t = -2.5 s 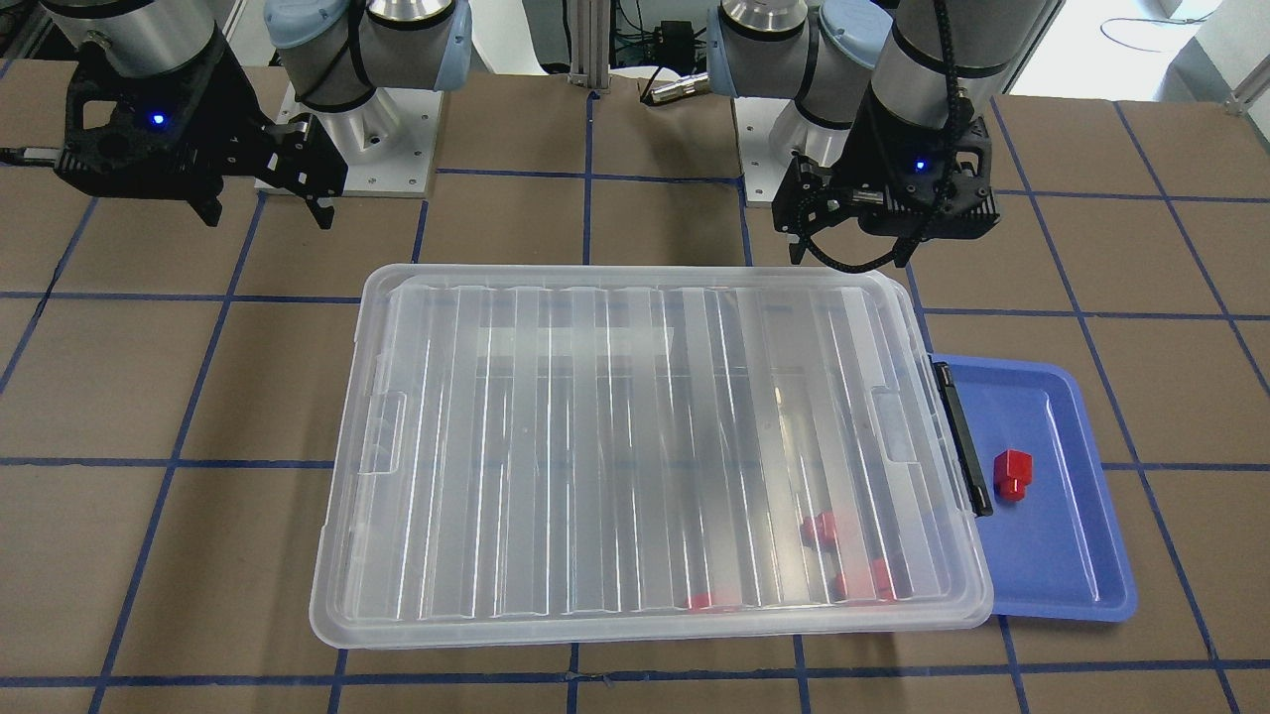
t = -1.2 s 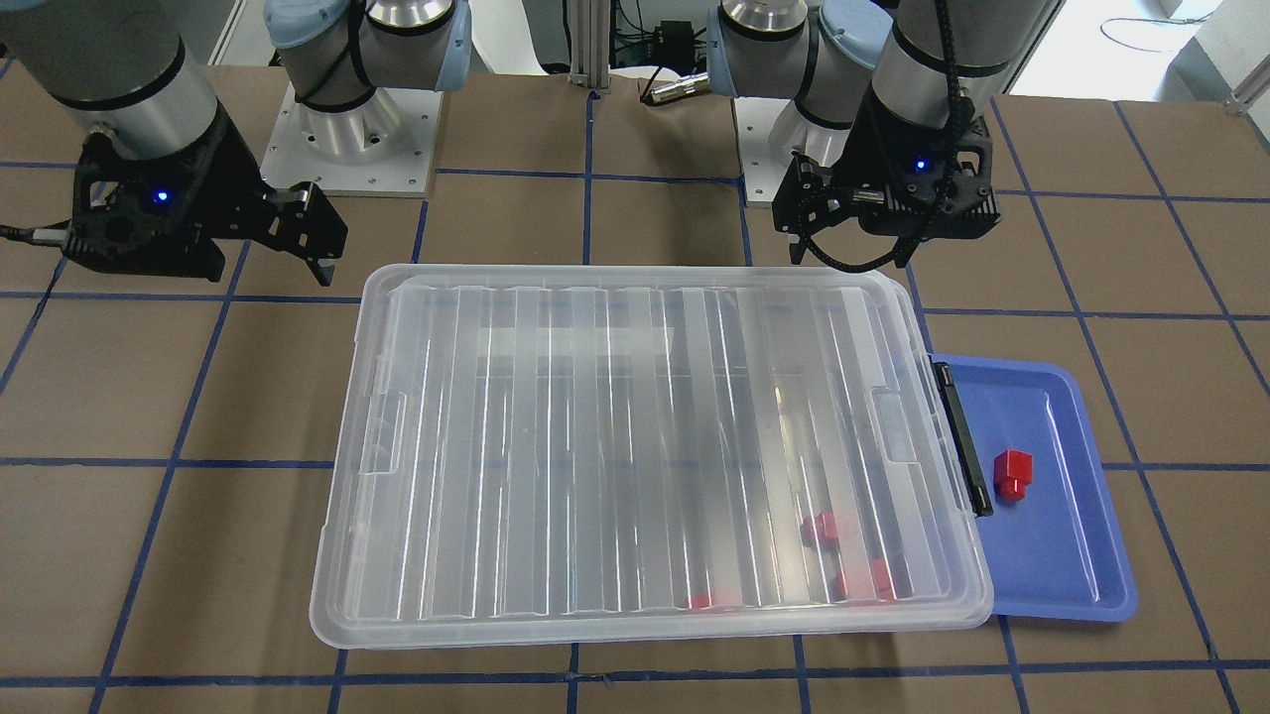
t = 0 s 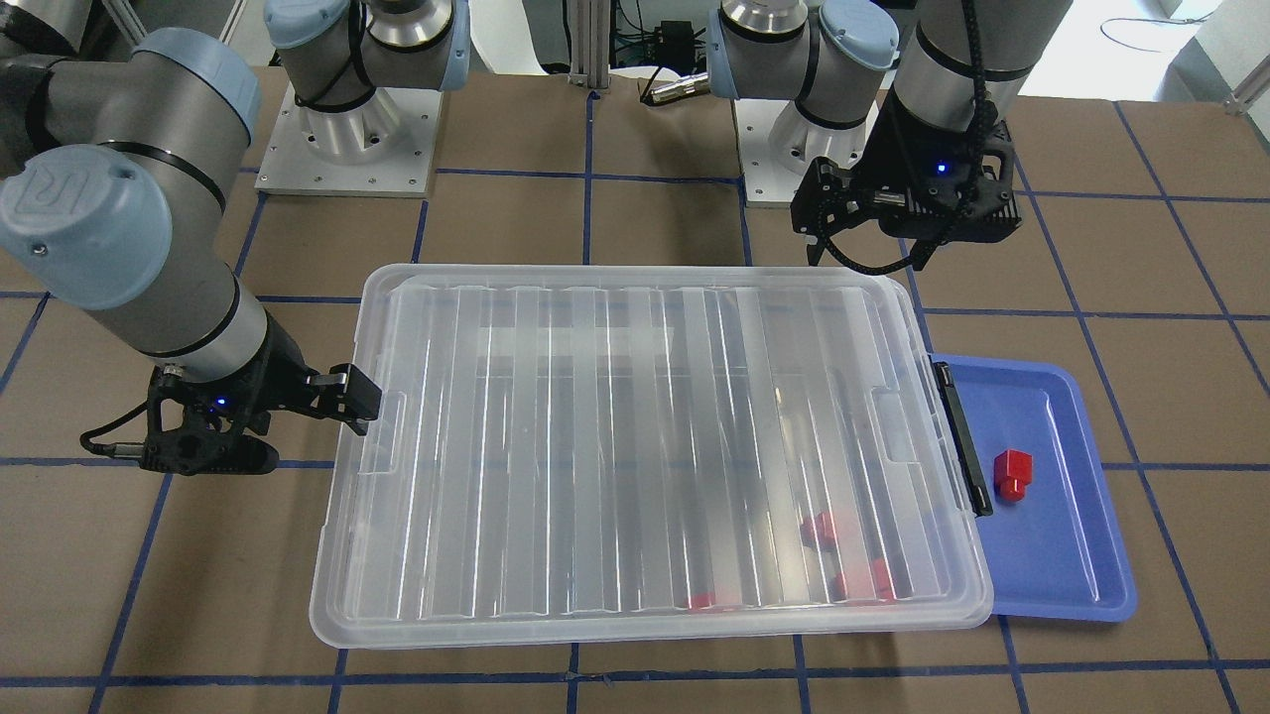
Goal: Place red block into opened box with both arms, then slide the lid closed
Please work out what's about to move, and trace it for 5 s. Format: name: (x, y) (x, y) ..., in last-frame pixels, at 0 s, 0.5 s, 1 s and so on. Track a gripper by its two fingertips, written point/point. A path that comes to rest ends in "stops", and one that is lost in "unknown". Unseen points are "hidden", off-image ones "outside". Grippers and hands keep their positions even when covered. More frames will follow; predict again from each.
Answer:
clear plastic lid: (645, 448) (641, 449) (636, 450) (620, 450) (566, 449) (513, 448) (465, 446) (422, 444) stops
robot's left gripper: (909, 266)/(815, 261) (943, 274)/(850, 267) (973, 280)/(880, 272) (1036, 296)/(946, 283) (1084, 339)/(999, 319) (1098, 391)/(1017, 370) (1103, 428)/(1027, 408) (1078, 465)/(1009, 447) (1044, 471)/(980, 455) (1032, 467)/(986, 456) (1034, 465)/(1010, 460)
robot's right gripper: (361, 426)/(270, 425) (366, 427)/(277, 426) (360, 431)/(272, 428) (334, 435)/(245, 431) (277, 441)/(185, 439) (230, 439)/(135, 441) (183, 436)/(87, 438) (141, 430)/(42, 433) (126, 423)/(23, 425) (102, 363)/outside (193, 335)/(76, 332)

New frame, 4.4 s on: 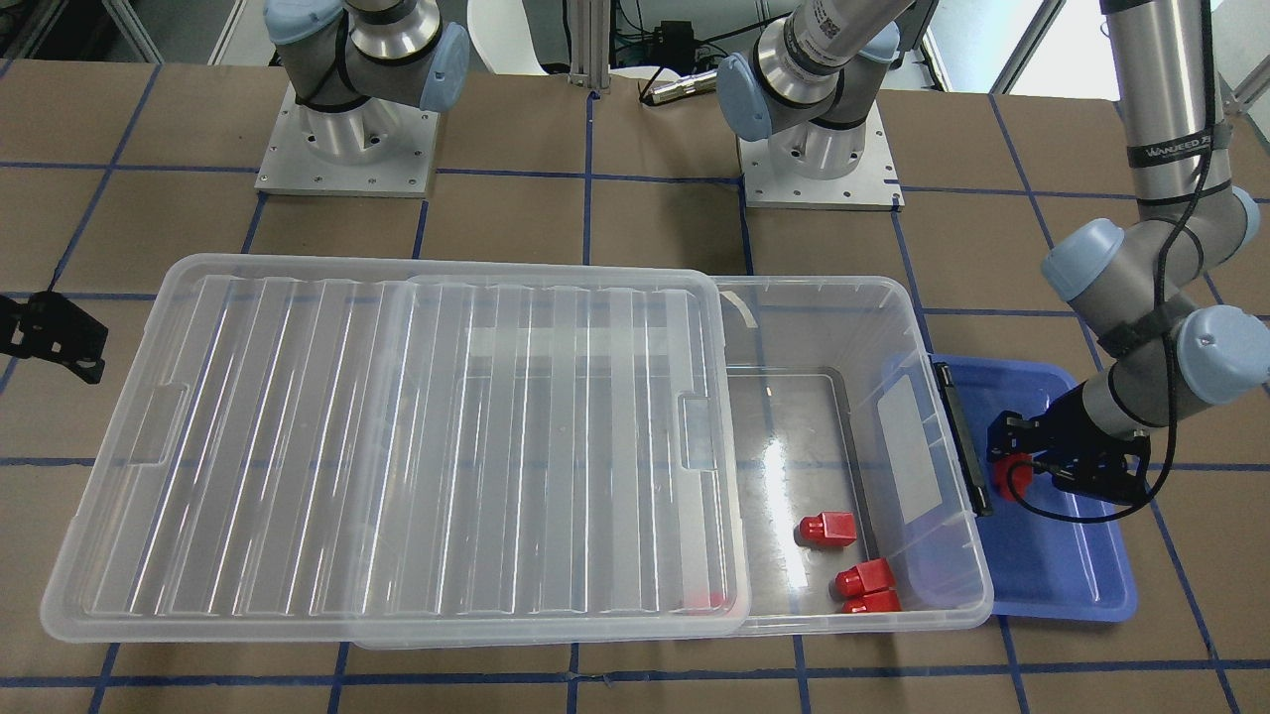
red block: (1014, 474) (1022, 456) (1030, 438) (1003, 420) (880, 404) (827, 415) (811, 422) (803, 428) (796, 435) stops
robot's left gripper: (1035, 468)/(982, 455) (1028, 466)/(1005, 461) (1068, 444)/(1041, 438) (1013, 404)/(982, 397) (882, 388)/(853, 384) (837, 395)/(810, 393) (817, 405)/(792, 403) (806, 414)/(782, 413) (800, 423)/(776, 422) (821, 427)/(763, 424) (843, 406)/(770, 402)
robot's right gripper: (97, 377)/outside (189, 339)/(73, 336) (193, 302)/(72, 298) (197, 280)/(74, 277) (197, 278)/(74, 274) (195, 278)/(72, 274) (193, 279)/(69, 274) (189, 279)/(65, 275) (186, 280)/(62, 276) (183, 284)/(59, 279) (180, 292)/(57, 287)

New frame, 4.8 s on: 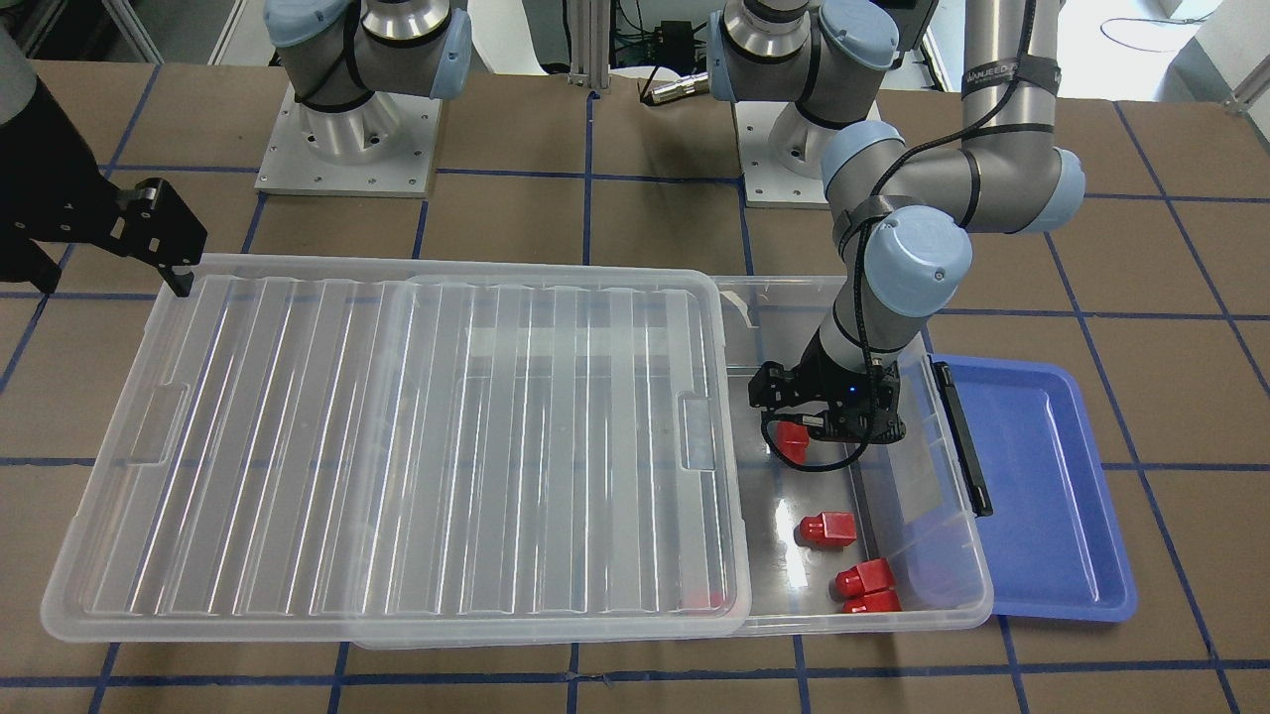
clear plastic lid: (415, 442) (415, 442) (415, 442) (415, 442) (415, 442) (415, 442) (415, 442) (434, 443) (464, 444) (497, 444) (551, 445)
robot's left gripper: (835, 419)/(765, 415) (861, 370)/(780, 364) (875, 305)/(783, 298) (884, 275)/(789, 267) stops
robot's right gripper: (182, 288)/(59, 283) (139, 318)/(21, 311) (90, 386)/outside (71, 408)/outside (71, 393)/outside (95, 384)/(0, 388) (108, 385)/(14, 392) (135, 389)/(40, 399) (175, 392)/(79, 406) (195, 394)/(100, 408) (249, 396)/(154, 408)

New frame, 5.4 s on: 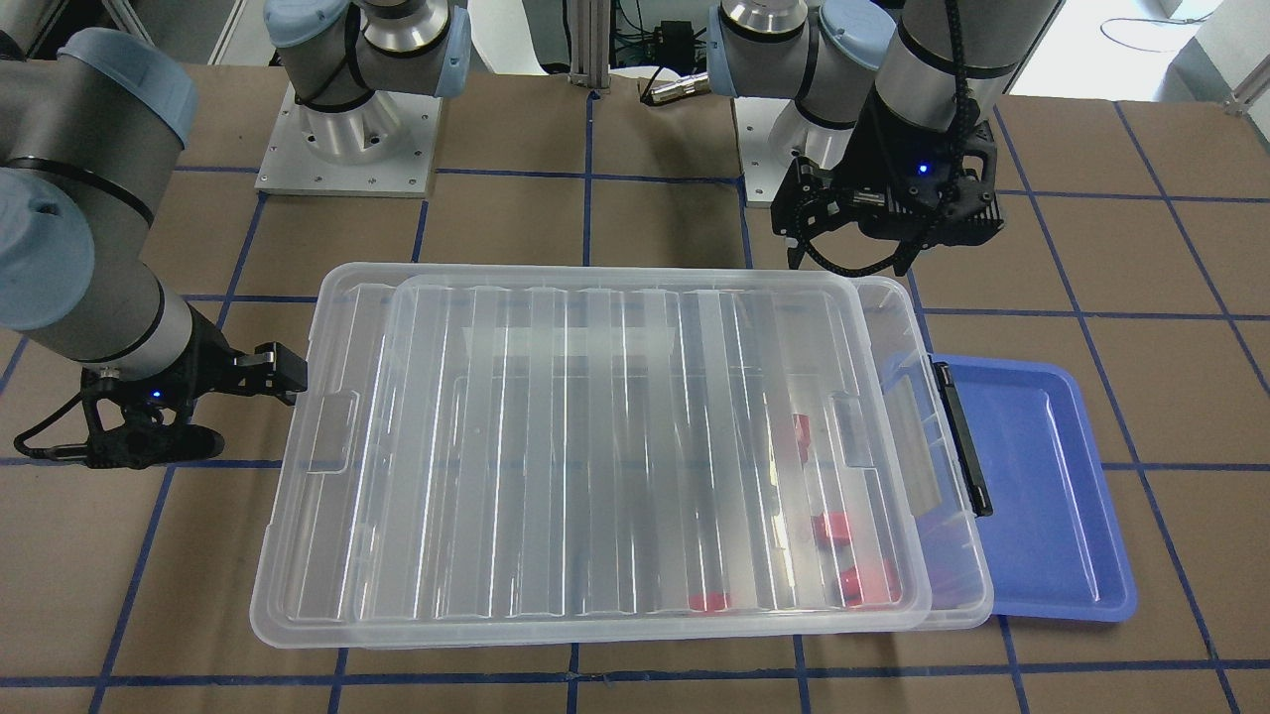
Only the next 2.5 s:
clear plastic lid: (591, 446) (609, 446) (625, 446) stops
robot's right gripper: (288, 396)/(194, 404) (310, 394)/(216, 402) (323, 394)/(229, 401) (314, 380)/(216, 387) (303, 284)/(197, 282) (379, 236)/(280, 241)

